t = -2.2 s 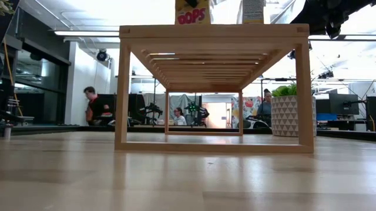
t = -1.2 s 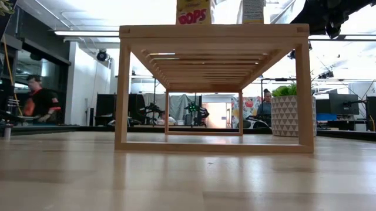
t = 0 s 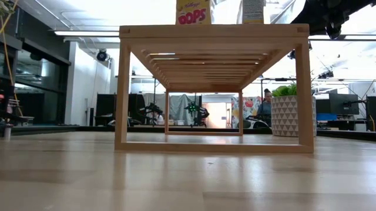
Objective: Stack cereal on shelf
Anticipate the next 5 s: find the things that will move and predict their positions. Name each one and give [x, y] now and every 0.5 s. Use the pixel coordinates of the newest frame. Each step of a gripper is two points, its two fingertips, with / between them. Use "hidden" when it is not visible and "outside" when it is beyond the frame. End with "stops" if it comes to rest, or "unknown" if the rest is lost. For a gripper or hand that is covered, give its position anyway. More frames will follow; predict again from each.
yellow Corn Pops cereal box: [194, 8] [194, 8] [194, 8] [194, 8] [195, 9] [197, 9] [204, 10] [206, 10] [207, 10] [208, 9] [211, 9]
robot's left gripper: outside outside [175, 12]/outside [185, 26]/[185, 25] [184, 39]/[184, 39] [186, 47]/[186, 47] [204, 54]/[204, 54] [188, 55]/[188, 55] [189, 49]/[189, 49] [194, 36]/[194, 36] [198, 36]/[198, 36]

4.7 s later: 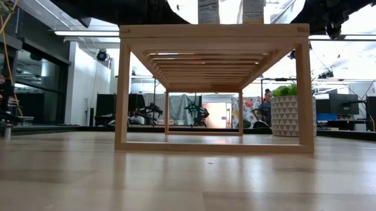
robot's left gripper: [196, 33]/[196, 33] [200, 31]/[200, 31] [162, 11]/[162, 11] outside outside [104, 11]/[104, 11] [87, 19]/[87, 19] [92, 37]/[92, 37] stops
robot's right gripper: [279, 37]/[279, 37] [279, 37]/[279, 37] [279, 37]/[279, 37] [278, 36]/[278, 36] [279, 37]/[279, 37] [279, 37]/[279, 37] [279, 37]/[279, 37] [280, 39]/[280, 39] [277, 33]/[277, 33] [294, 41]/[294, 41] [275, 22]/[275, 22]

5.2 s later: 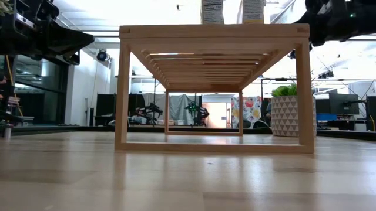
robot's right gripper: [269, 36]/[269, 36] [286, 33]/[286, 33] [291, 34]/[291, 34] [295, 45]/[295, 45] [293, 51]/[293, 51] stops

